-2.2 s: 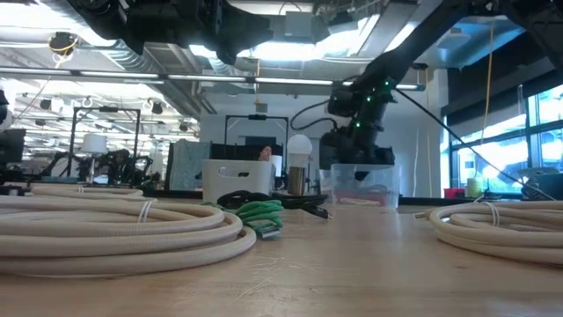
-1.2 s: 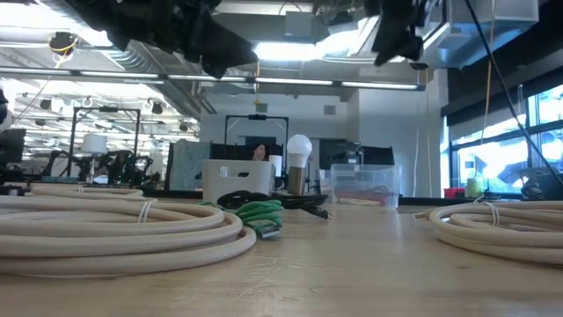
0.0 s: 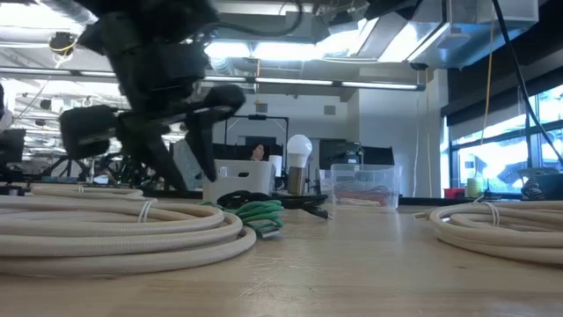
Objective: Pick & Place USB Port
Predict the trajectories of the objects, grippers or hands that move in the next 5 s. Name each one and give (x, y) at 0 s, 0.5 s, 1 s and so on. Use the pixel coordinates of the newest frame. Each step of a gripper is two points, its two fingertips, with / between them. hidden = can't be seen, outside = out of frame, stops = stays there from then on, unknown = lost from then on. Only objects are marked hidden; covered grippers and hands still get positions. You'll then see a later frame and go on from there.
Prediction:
green cable bundle: (244, 217) (244, 217) (249, 216) (255, 188) (253, 148) hidden hidden hidden hidden hidden hidden
robot's left gripper: (210, 180)/(184, 191) (210, 204)/(182, 213) (224, 217)/(201, 226) (219, 215)/(218, 216) (226, 93)/(226, 93) outside outside outside outside outside outside
robot's right gripper: (373, 4)/(369, 19) (373, 4)/(369, 19) (373, 4)/(369, 19) (373, 4)/(369, 19) (380, 11)/(376, 25) outside outside outside outside outside outside

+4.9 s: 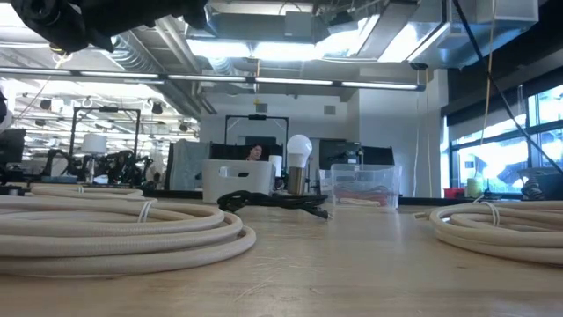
green cable bundle: hidden hidden (347, 37) (354, 67) (352, 103) (352, 140) (358, 176) (363, 188) stops
robot's left gripper: outside outside (240, 63)/(239, 58) (238, 55)/(233, 49) (237, 56)/(233, 48) (236, 64)/(231, 56) (235, 66)/(231, 57) (235, 65)/(231, 57) (235, 65)/(231, 57) (212, 96)/(202, 85) (131, 151)/(116, 137)
robot's right gripper: outside outside (348, 20)/(348, 20) (357, 67)/(357, 67) (350, 97)/(350, 97) (357, 144)/(357, 144) (355, 169)/(355, 169) (359, 186)/(359, 186) (346, 161)/(354, 162) (345, 72)/(351, 76) (369, 6)/(371, 16)

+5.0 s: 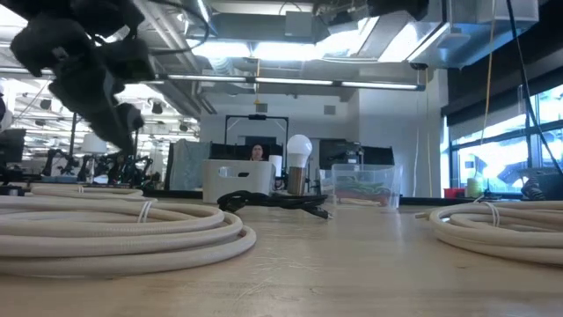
coiled beige cable: (88, 197) (88, 197) (87, 197) (86, 197) (86, 197) (88, 197) (92, 195) (174, 97) (238, 49) (248, 110) (252, 149)
robot's left gripper: (131, 151)/(116, 137) (105, 156)/(93, 149) (81, 196)/(67, 196) (87, 186)/(72, 180) (92, 185)/(78, 179) (81, 217)/(67, 215) (77, 205)/(75, 204) (137, 118)/(136, 118) (243, 31)/(242, 31) (256, 102)/(256, 102) (258, 125)/(258, 124)
robot's right gripper: (369, 6)/(371, 16) (370, 12)/(373, 20) (371, 12)/(374, 20) (372, 11)/(374, 19) (372, 12)/(374, 20) (374, 8)/(375, 17) (378, 10)/(379, 19) (379, 13)/(380, 21) (376, 17)/(378, 25) (371, 27)/(373, 34) (383, 38)/(385, 43)

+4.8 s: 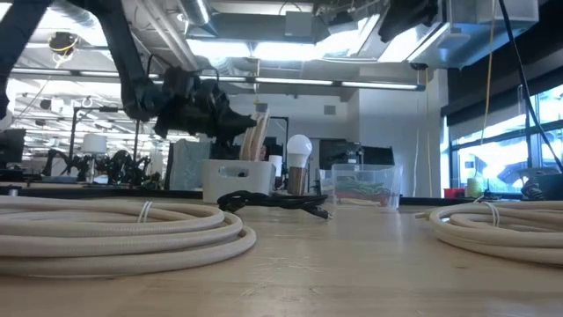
coiled beige cable: (253, 146) (251, 152) (248, 158) (252, 161) (259, 165) (253, 171) (248, 177) stops
robot's left gripper: (257, 125)/(256, 124) (254, 132)/(254, 131) (250, 145)/(249, 144) (265, 146)/(264, 146) (264, 156)/(264, 155) (263, 162)/(263, 159) (268, 134)/(267, 129) (263, 67)/(256, 58) (233, 89)/(221, 84) (225, 155)/(212, 159) (247, 187)/(235, 193)
robot's right gripper: (381, 36)/(383, 42) (383, 38)/(385, 43) (374, 31)/(377, 36) (368, 25)/(370, 30) (372, 29)/(374, 34) (372, 28)/(374, 34) (376, 32)/(378, 37) (377, 33)/(379, 38) (376, 32)/(378, 37) stops

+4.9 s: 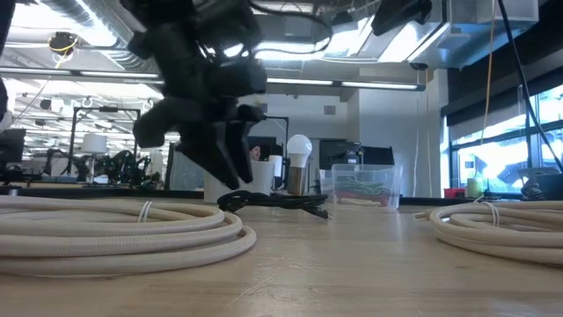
black cable bundle: (272, 203) (274, 201) (281, 79) (255, 107) (252, 147) (249, 158) (245, 169) stops
robot's left gripper: (247, 180)/(234, 186) (244, 206)/(236, 210) (266, 83)/(265, 83) (250, 96)/(250, 95) (245, 136)/(245, 135) (245, 145)/(246, 144) (239, 158)/(240, 158) (241, 172)/(245, 168) (249, 124)/(249, 112) (161, 166)/(136, 144) (153, 172)/(136, 153)
robot's right gripper: (374, 29)/(376, 35) (375, 29)/(377, 35) (381, 32)/(382, 38) (384, 22)/(384, 29) (383, 22)/(383, 28) (389, 27)/(389, 33) (389, 27)/(389, 33) (387, 25)/(388, 32) (387, 26)/(388, 32) (384, 22)/(384, 29) (381, 20)/(382, 27)

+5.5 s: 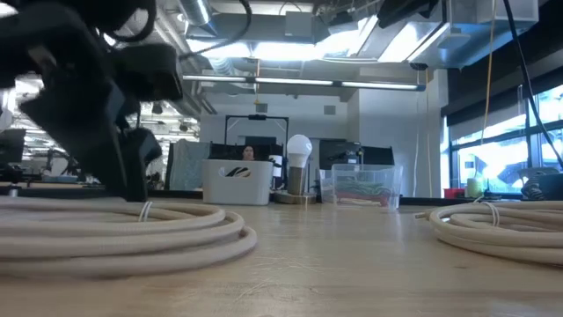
coiled beige cable: (111, 238) (115, 247) (140, 199) (236, 99) (236, 105) (245, 133) (246, 147) (247, 159) (248, 164) stops
robot's left gripper: (138, 203)/(116, 187) (150, 243)/(136, 241) (197, 127)/(193, 124) (228, 92)/(228, 91) (230, 115)/(230, 113) (236, 145)/(237, 143) (234, 159)/(235, 158) (234, 162)/(237, 156) (246, 100)/(245, 91) outside (167, 3)/outside
robot's right gripper: (381, 20)/(382, 27) (381, 20)/(382, 27) (381, 20)/(382, 27) (379, 17)/(379, 25) (370, 17)/(370, 25) (372, 29)/(373, 35) (373, 29)/(373, 35) (373, 29)/(373, 35) (377, 33)/(378, 38) (392, 43)/(392, 48) (441, 28)/(436, 42)

